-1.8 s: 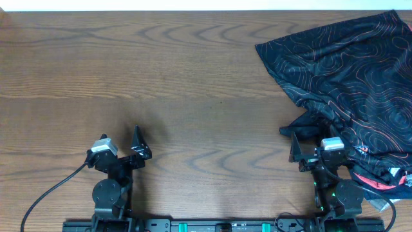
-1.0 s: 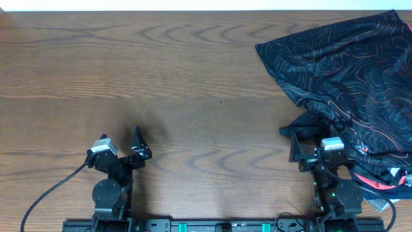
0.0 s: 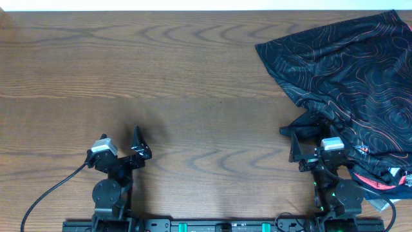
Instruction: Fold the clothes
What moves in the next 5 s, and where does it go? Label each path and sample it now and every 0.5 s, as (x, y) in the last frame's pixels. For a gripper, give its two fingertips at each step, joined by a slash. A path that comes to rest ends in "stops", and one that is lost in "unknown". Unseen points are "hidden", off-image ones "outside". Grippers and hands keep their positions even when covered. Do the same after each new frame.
black patterned jersey: (354, 88) (354, 88) (354, 88) (354, 88) (354, 88) (354, 88) (354, 88) (354, 88) (354, 88) (350, 89) (332, 91)
robot's left gripper: (107, 134)/(139, 127) (107, 134)/(139, 127) (107, 134)/(139, 127) (107, 134)/(139, 127) (107, 134)/(139, 127) (105, 135)/(137, 127) (114, 140)/(146, 133) (115, 143)/(148, 135) (119, 142)/(150, 134) (119, 140)/(150, 133) (118, 124)/(150, 116)
robot's right gripper: (294, 132)/(330, 126) (294, 132)/(330, 126) (294, 132)/(330, 126) (294, 132)/(330, 126) (294, 132)/(330, 126) (300, 130)/(336, 129) (302, 121)/(338, 121) (294, 118)/(326, 117) (295, 127)/(326, 127) (305, 128)/(305, 128) (271, 95)/(271, 95)

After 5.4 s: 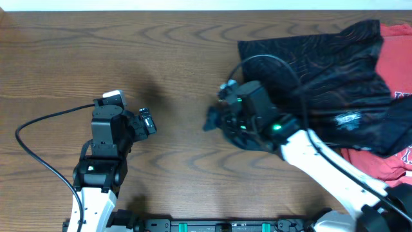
black patterned jersey: (317, 92) (299, 99) (299, 99) (300, 99) (252, 99) (193, 99) (169, 99) (162, 97) (157, 96) stops
robot's left gripper: (117, 116)/(149, 108) (121, 120)/(153, 113) (162, 130)/(186, 119) (203, 133)/(214, 127) (139, 85)/(139, 85) (125, 132)/(142, 109) (135, 156)/(151, 139) (119, 138)/(119, 137) (100, 155)/(117, 129) (114, 179)/(135, 154) (126, 176)/(126, 175)
robot's right gripper: (216, 114)/(218, 114) (208, 111)/(234, 98) (279, 99)/(312, 98) (288, 103)/(322, 104) (289, 106)/(322, 108) (289, 106)/(322, 108) (289, 107)/(322, 108) (288, 106)/(322, 108) (273, 105)/(303, 105) (269, 108)/(297, 109) (269, 108)/(297, 109)

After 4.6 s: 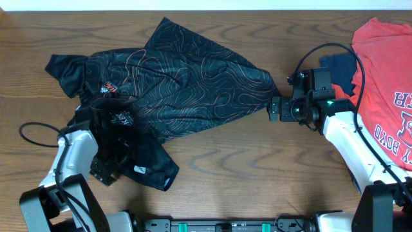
black patterned jersey: (156, 96) (156, 97) (156, 97) (156, 99) (156, 100) (156, 100) (156, 100) (156, 100) (169, 94) (187, 81) (201, 65)
robot's left gripper: (116, 177)/(133, 156) (127, 176)/(127, 176) (119, 183)/(137, 161) (129, 167)/(130, 167) (133, 169)/(133, 168) (134, 171)/(134, 171) (134, 171)/(134, 170) (133, 170)/(134, 170) (125, 134)/(126, 134) (85, 60)/(85, 60) (57, 26)/(58, 26)
robot's right gripper: (269, 108)/(297, 109) (269, 108)/(297, 109) (269, 107)/(297, 109) (269, 107)/(297, 110) (265, 108)/(291, 111) (260, 93)/(281, 100) (264, 94)/(270, 96) (268, 95)/(268, 95) (296, 84)/(296, 84) (342, 41)/(342, 41) (378, 19)/(378, 19)

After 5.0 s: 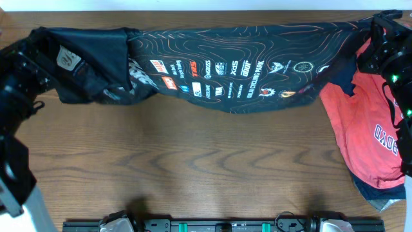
black patterned jersey: (201, 65) (207, 53) (203, 31) (198, 19) (210, 38) (203, 34) (221, 79) (225, 85) (207, 33) (204, 24) (216, 58)
robot's left gripper: (57, 26)/(58, 26) (82, 1)/(82, 1) outside outside (106, 18)/(107, 18) outside (77, 23)/(78, 23) outside outside outside (126, 69)/(127, 68)
robot's right gripper: (378, 19)/(378, 19) (340, 1)/(340, 1) outside outside (353, 29)/(353, 29) outside outside outside outside outside (339, 54)/(339, 54)

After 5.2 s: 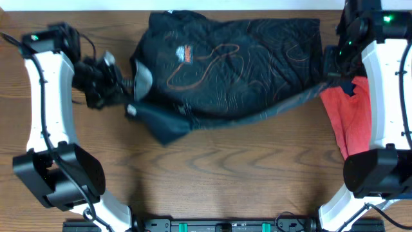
black patterned jersey: (221, 72) (222, 80) (222, 88) (222, 93) (219, 85) (218, 84) (218, 83) (218, 83) (218, 82) (215, 83) (204, 88)
robot's left gripper: (133, 99)/(134, 99) (140, 145)/(141, 145) (134, 142)/(135, 142) (134, 162)/(134, 162) (127, 131)/(128, 130) (125, 103)/(125, 103) (135, 92)/(136, 92) (126, 99)/(146, 86) (119, 133)/(141, 118) (126, 133)/(135, 127) (102, 140)/(102, 140)
robot's right gripper: (335, 76)/(335, 76) (326, 122)/(326, 122) (322, 134)/(322, 134) (329, 137)/(329, 137) (328, 112)/(328, 112) (319, 83)/(319, 83) (311, 79)/(311, 79) (314, 78)/(325, 82) (312, 99)/(320, 102) (312, 102)/(320, 105) (310, 113)/(316, 115)

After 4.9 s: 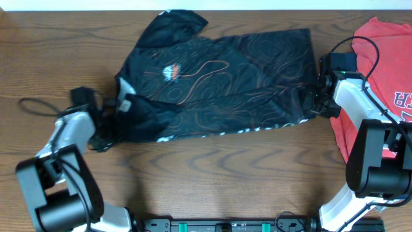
black patterned jersey: (210, 84) (192, 95) (191, 96) (191, 96) (191, 96) (194, 97) (200, 102) stops
robot's left gripper: (117, 137)/(118, 137) (97, 150)/(98, 149) (86, 147)/(99, 130) (108, 140)/(122, 126) (117, 144)/(132, 130) (115, 144)/(130, 131) (108, 157)/(125, 144) stops
robot's right gripper: (312, 109)/(319, 112) (303, 118)/(310, 121) (292, 116)/(305, 119) (285, 122)/(294, 124) (289, 130)/(289, 130) (310, 137)/(310, 137) (314, 153)/(314, 153) (305, 131)/(318, 136) (293, 121)/(309, 127) (293, 123)/(305, 129) (294, 121)/(299, 124)

